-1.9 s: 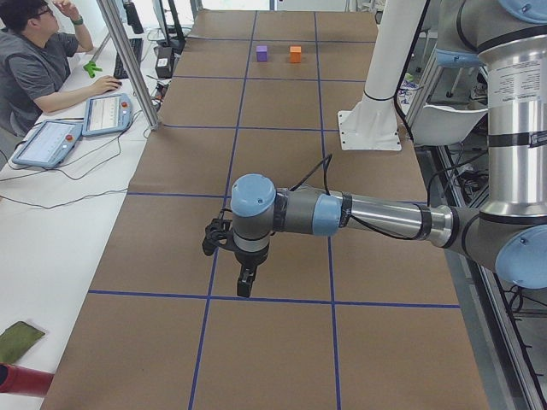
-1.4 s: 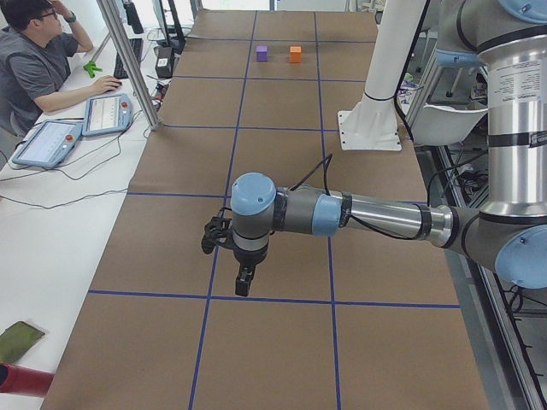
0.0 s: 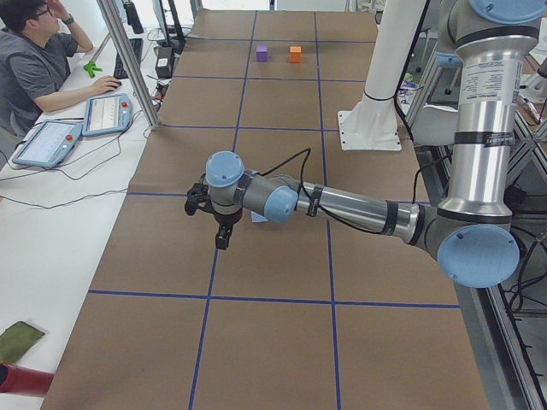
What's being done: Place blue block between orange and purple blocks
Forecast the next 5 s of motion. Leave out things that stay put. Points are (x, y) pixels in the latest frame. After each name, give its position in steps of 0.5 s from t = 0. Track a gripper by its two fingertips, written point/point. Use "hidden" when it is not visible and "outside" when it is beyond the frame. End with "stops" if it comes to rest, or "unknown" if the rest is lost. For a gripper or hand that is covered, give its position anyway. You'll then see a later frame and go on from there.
light blue block: (259, 211) (259, 211) (259, 211) (258, 209) (256, 199) (253, 190) (254, 169) (258, 138) (261, 133) (263, 128) (265, 123)
robot's left gripper: (228, 240)/(235, 215) (242, 227)/(244, 206) (257, 213)/(257, 193) (262, 216)/(262, 197) (261, 220)/(262, 202) (259, 208)/(260, 196) (254, 172)/(256, 161) (260, 142)/(261, 133) (265, 128)/(266, 120) (261, 122)/(263, 109) (241, 143)/(247, 128)
robot's right gripper: (273, 6)/(270, 1) (272, 13)/(270, 8) (273, 14)/(270, 8) (273, 14)/(270, 8) (273, 14)/(270, 8) (273, 14)/(270, 8) (272, 14)/(270, 8) (273, 14)/(270, 8) (273, 14)/(270, 8) (272, 14)/(269, 8) (261, 26)/(261, 21)

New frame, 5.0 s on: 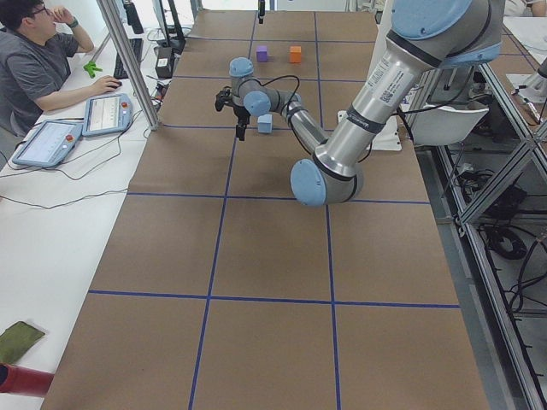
light blue block: (265, 123) (265, 123) (265, 123) (265, 123) (265, 123) (265, 123) (267, 114) (270, 102) (271, 87) (270, 66) (271, 54)
robot's left gripper: (243, 139)/(248, 123) (209, 201)/(222, 185) (212, 275)/(221, 249) (234, 304)/(239, 273) (238, 304)/(243, 274) stops
robot's right gripper: (262, 24)/(261, 19) (261, 63)/(261, 56) (268, 91)/(269, 81) (268, 111)/(269, 99) (265, 122)/(266, 110) (266, 126)/(266, 113) (264, 130)/(264, 118) (266, 123)/(266, 115) (271, 91)/(271, 84) (269, 68)/(269, 61) (269, 52)/(269, 46)

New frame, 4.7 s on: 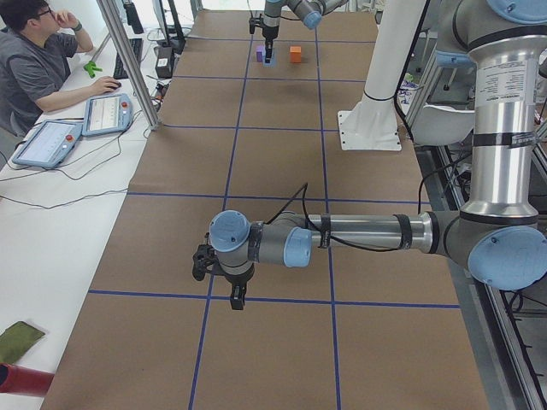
light blue block: (269, 58) (272, 51) (275, 44) (276, 46) (275, 51) (275, 54) stops
robot's left gripper: (241, 303)/(246, 272) (241, 301)/(245, 271) (240, 299)/(245, 269) (240, 299)/(245, 269) (240, 299)/(245, 269) (240, 299)/(245, 269) (239, 298)/(245, 268) (239, 298)/(245, 268) (240, 299)/(245, 269) (250, 307)/(253, 276) (252, 306)/(255, 274)
robot's right gripper: (268, 62)/(268, 56) (271, 47)/(271, 41) (275, 46)/(275, 42) (274, 49)/(275, 45) (274, 55)/(275, 49) (275, 58)/(275, 52) (275, 58)/(276, 50) (273, 48)/(274, 40) (273, 30)/(271, 21) (277, 9)/(275, 2) (280, 7)/outside

